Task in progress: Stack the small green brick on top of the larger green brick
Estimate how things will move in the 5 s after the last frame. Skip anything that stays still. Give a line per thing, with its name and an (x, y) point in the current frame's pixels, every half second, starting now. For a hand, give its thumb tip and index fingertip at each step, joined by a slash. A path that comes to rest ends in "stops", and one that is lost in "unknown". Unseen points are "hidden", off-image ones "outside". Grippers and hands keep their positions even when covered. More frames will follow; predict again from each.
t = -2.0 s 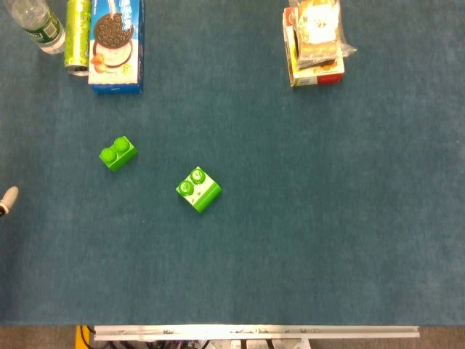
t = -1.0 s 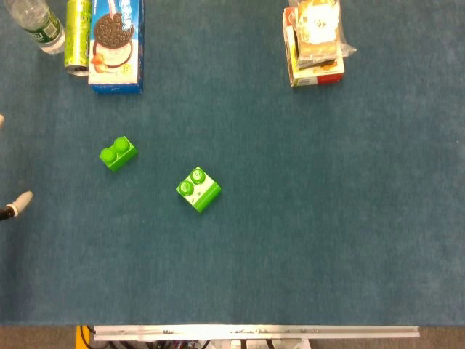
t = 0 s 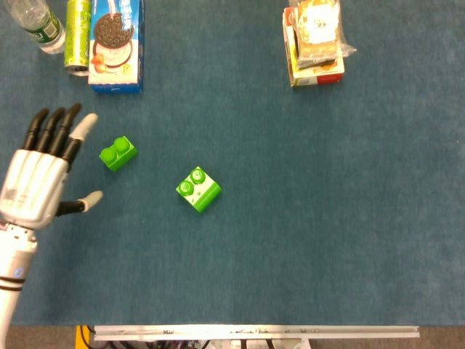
small green brick: (118, 153) (118, 153) (118, 153) (118, 153) (118, 153) (118, 153) (118, 153) (114, 151) (110, 150) stops
white and black robot hand: (100, 193)/(95, 116) (134, 175)/(137, 100) (140, 169)/(144, 95) (137, 168)/(139, 97) (131, 167)/(130, 96) (126, 167)/(124, 97) (121, 167)/(116, 97) (111, 162)/(102, 93) (95, 159)/(83, 89) (109, 166)/(108, 115) (108, 159)/(108, 129)

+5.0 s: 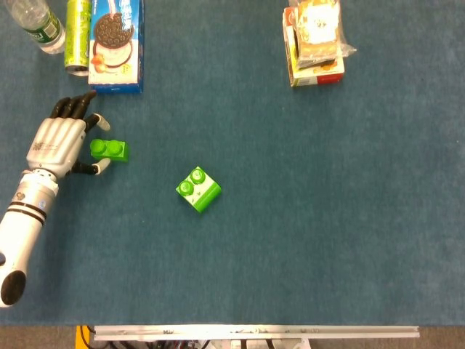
small green brick: (110, 150) (110, 150) (109, 150) (109, 153) (108, 162) (123, 181) (147, 195) (161, 197) (172, 198) (178, 200) (179, 200)
white and black robot hand: (108, 159)/(108, 129) (107, 159)/(104, 138) (107, 159)/(100, 141) (107, 162)/(100, 144) (105, 173)/(98, 153) (120, 192)/(114, 171) (143, 206)/(139, 186) (157, 208)/(154, 187) (167, 208)/(165, 187) (174, 210)/(171, 190) (175, 209)/(172, 189)

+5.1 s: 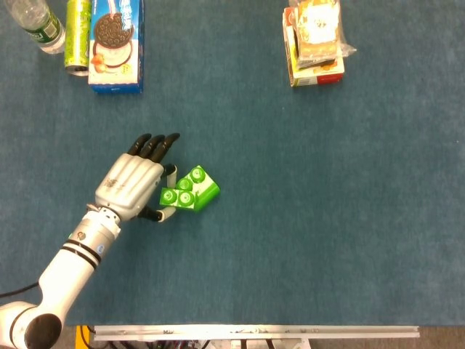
small green brick: (179, 199) (170, 185) (164, 183) (157, 185) (155, 184) (163, 174) (174, 175) (182, 172) (184, 172) stops
larger curved green brick: (198, 188) (194, 181) (192, 181) (192, 182) stops
white and black robot hand: (174, 208)/(171, 188) (166, 195)/(162, 176) (160, 193)/(157, 174) (154, 195)/(149, 176) (153, 195)/(148, 175) (162, 185)/(154, 165) (172, 185)/(164, 165) (180, 182)/(172, 163) (183, 182)/(175, 164) (184, 183)/(176, 165) (185, 185)/(178, 166)

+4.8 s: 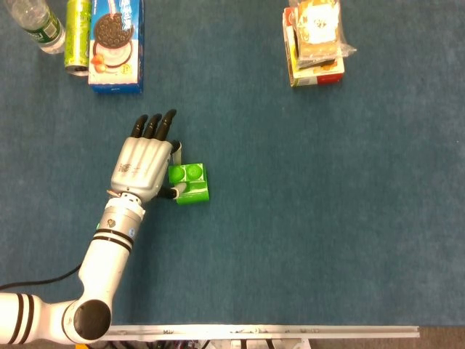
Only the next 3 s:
white and black robot hand: (185, 184)/(177, 166) (185, 185)/(178, 167) (185, 185)/(178, 167) (181, 187)/(182, 144) (171, 186)/(177, 127) (117, 177)/(118, 132) (39, 190)/(36, 153)

